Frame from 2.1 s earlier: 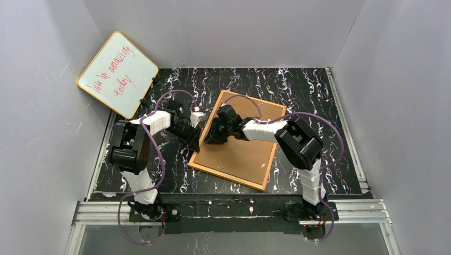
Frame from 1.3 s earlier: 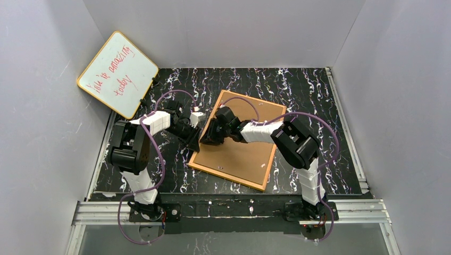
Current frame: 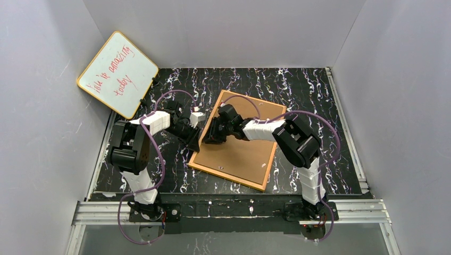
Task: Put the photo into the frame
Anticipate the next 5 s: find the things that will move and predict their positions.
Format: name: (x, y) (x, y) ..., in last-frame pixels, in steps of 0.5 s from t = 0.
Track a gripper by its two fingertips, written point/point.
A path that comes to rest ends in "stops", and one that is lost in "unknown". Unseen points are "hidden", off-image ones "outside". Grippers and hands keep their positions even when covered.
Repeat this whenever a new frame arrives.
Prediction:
robot's left gripper: (198, 150)/(200, 151) (196, 149)/(199, 152) (207, 120)/(214, 123) (212, 116)/(218, 119) (212, 117)/(216, 120) (212, 117)/(216, 120) (212, 117)/(215, 119) (212, 117)/(215, 119) (212, 117)/(215, 119) (214, 114)/(218, 116) (215, 112)/(218, 114)
robot's right gripper: (203, 140)/(206, 141) (221, 117)/(225, 120) (237, 91)/(241, 94) (232, 97)/(236, 99) (232, 98)/(235, 100) (227, 99)/(230, 101) (218, 102)/(222, 104) (218, 102)/(221, 104) (220, 101)/(222, 103) stops

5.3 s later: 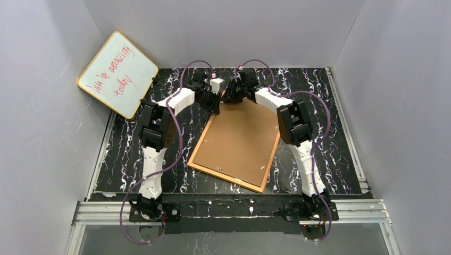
robot's left gripper: (215, 112)/(219, 114) (215, 113)/(218, 114) (215, 113)/(218, 115) (215, 113)/(218, 115) (215, 113)/(218, 114) (205, 112)/(214, 117) (187, 143)/(194, 156) (188, 161)/(191, 179) (178, 133)/(185, 150) (176, 102)/(188, 115) (180, 128)/(190, 135)
robot's right gripper: (221, 98)/(225, 100) (222, 96)/(225, 98) (220, 98)/(223, 99) (219, 99)/(222, 101) (219, 99)/(222, 101) (237, 95)/(245, 98) (251, 94)/(258, 97) (261, 98)/(269, 101) (274, 110)/(280, 113) (275, 137)/(283, 144) (276, 141)/(283, 146)

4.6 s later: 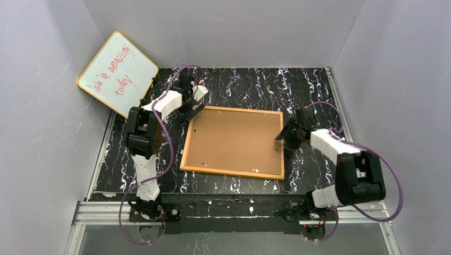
robot's left gripper: (177, 104)/(189, 117) (181, 129)/(191, 136) (183, 133)/(191, 137) (188, 135)/(192, 137) (189, 136)/(193, 138) (183, 124)/(190, 127) (220, 112)/(228, 120) (234, 106)/(241, 117) (234, 107)/(240, 117) (192, 93)/(204, 102) (178, 136)/(186, 137)
robot's right gripper: (276, 138)/(284, 144) (276, 142)/(283, 147) (276, 147)/(282, 152) (273, 148)/(279, 153) (273, 140)/(279, 145) (266, 114)/(272, 119) (265, 111)/(270, 115) (265, 111)/(268, 115) (263, 110)/(267, 115) (243, 105)/(249, 109) (202, 127)/(209, 129)

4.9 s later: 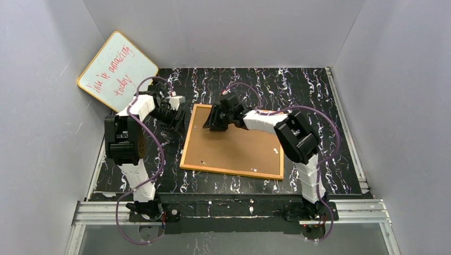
wooden picture frame: (235, 141) (235, 141) (235, 141) (235, 141) (235, 141) (235, 141) (235, 141) (235, 140) (238, 135) (240, 131) (240, 131)
robot's left gripper: (177, 133)/(186, 135) (182, 139)/(186, 139) (186, 140)/(188, 140) (186, 140)/(188, 140) (187, 140)/(188, 140) (176, 135)/(184, 138) (176, 159)/(184, 173) (174, 153)/(184, 168) (179, 111)/(192, 122) (186, 111)/(197, 117) (199, 113)/(204, 113)
robot's right gripper: (204, 126)/(211, 128) (192, 126)/(199, 128) (191, 125)/(197, 128) (189, 124)/(194, 128) (187, 125)/(193, 129) (209, 114)/(217, 118) (248, 89)/(258, 93) (259, 100)/(267, 104) (271, 125)/(279, 130) (271, 109)/(279, 114) (222, 100)/(229, 104)

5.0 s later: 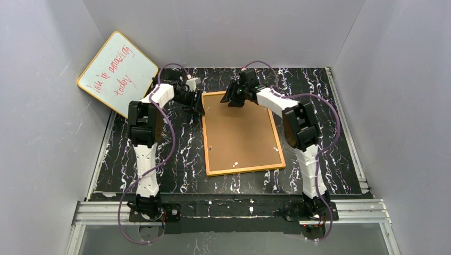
robot's left gripper: (199, 113)/(204, 113) (203, 114)/(203, 114) (203, 114)/(203, 114) (203, 114)/(203, 114) (203, 114)/(203, 114) (203, 114)/(203, 114) (200, 122)/(204, 122) (202, 142)/(204, 142) stops
robot's right gripper: (221, 100)/(229, 104) (210, 103)/(216, 106) (205, 103)/(211, 107) (203, 103)/(208, 107) (201, 103)/(206, 107) (200, 104)/(205, 107) (210, 101)/(218, 105) (209, 146)/(217, 149) (206, 143)/(213, 147) stops

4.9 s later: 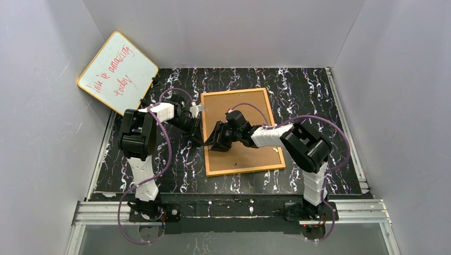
wooden picture frame: (240, 131) (240, 131) (241, 131) (241, 131) (241, 131) (239, 130) (232, 129) (214, 123) (227, 127) (249, 132) (249, 132)
robot's left gripper: (204, 143)/(204, 143) (205, 145)/(206, 145) (206, 145)/(206, 145) (175, 123)/(185, 122) (159, 125)/(172, 123) (156, 130)/(170, 129) (158, 137)/(171, 136) (168, 129)/(179, 129) (179, 114)/(191, 115) (190, 118)/(200, 118) (174, 121)/(189, 122)
robot's right gripper: (204, 144)/(211, 149) (205, 147)/(212, 151) (204, 145)/(211, 149) (188, 127)/(200, 127) (203, 132)/(213, 130) (203, 134)/(209, 133) (198, 131)/(199, 130) (185, 100)/(186, 101) (189, 105)/(199, 109) (200, 118)/(215, 118) (209, 141)/(220, 138)

